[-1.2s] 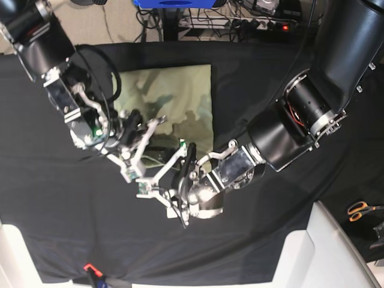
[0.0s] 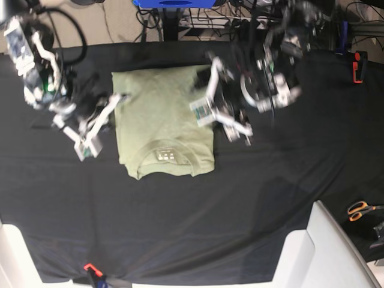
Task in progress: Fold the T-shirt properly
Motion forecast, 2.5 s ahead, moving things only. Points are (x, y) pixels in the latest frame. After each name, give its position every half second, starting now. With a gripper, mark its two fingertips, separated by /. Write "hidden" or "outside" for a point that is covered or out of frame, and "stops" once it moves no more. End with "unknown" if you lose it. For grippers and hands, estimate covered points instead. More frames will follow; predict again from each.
robot's left gripper: (208, 126)/(194, 97) (188, 78)/(176, 52) (208, 69)/(196, 43) (297, 67)/(278, 48) (299, 62)/(280, 43) (294, 26)/(275, 7)
robot's right gripper: (113, 132)/(113, 132) (117, 99)/(117, 99) (117, 96)/(116, 96) (135, 104)/(134, 104) (118, 90)/(117, 90) (76, 58)/(76, 58)

